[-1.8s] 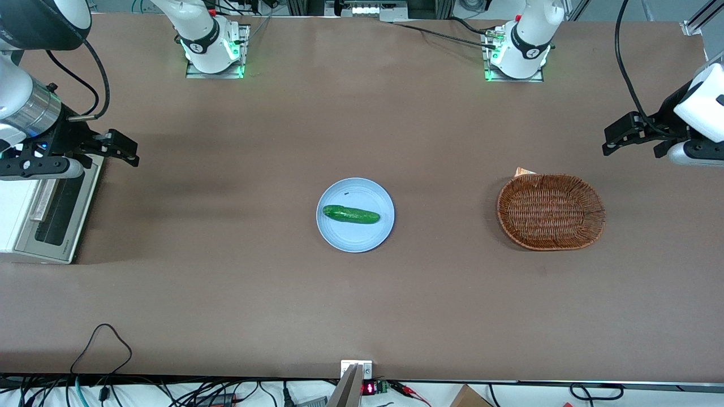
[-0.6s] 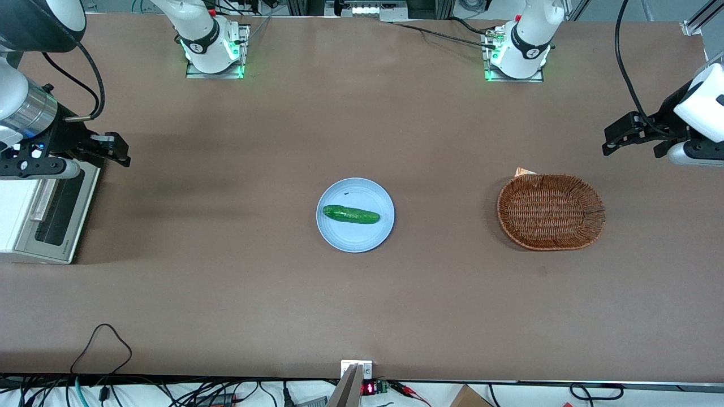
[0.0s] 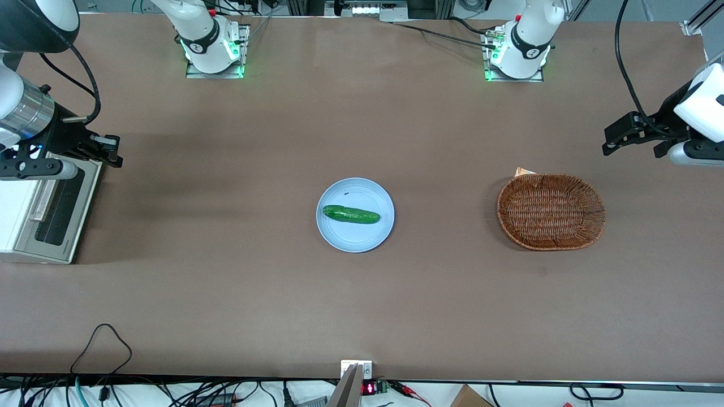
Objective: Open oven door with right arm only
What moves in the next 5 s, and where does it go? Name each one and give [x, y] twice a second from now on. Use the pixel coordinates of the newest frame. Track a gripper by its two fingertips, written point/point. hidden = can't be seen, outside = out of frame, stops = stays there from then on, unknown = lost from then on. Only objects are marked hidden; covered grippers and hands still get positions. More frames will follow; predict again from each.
oven door with glass window: [59, 210] [59, 210] [59, 210] [59, 210] [59, 210] [59, 210] [59, 210] [66, 210] [78, 212] [91, 213] [102, 214]
left gripper: [120, 149]/[121, 165] [115, 159]/[111, 173] [95, 172]/[90, 183] [70, 190]/[66, 200] [65, 192]/[61, 202] [62, 193]/[58, 204] [60, 194]/[57, 205] [78, 194]/[74, 204] [99, 196]/[96, 206] [120, 200]/[118, 210] [137, 204]/[135, 214]

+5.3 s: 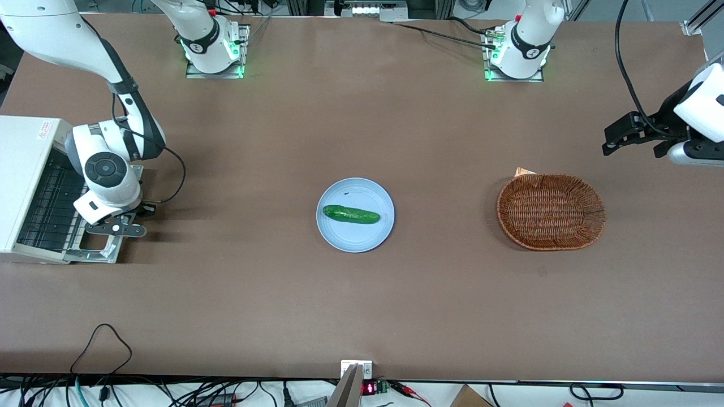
left gripper: [141, 206]/[139, 216] [145, 207]/[142, 217] [148, 208]/[146, 218] [151, 209]/[149, 219] [161, 214]/[158, 224] [170, 210]/[165, 222] [153, 183]/[150, 199] [135, 157]/[136, 176] [136, 150]/[137, 168] stops

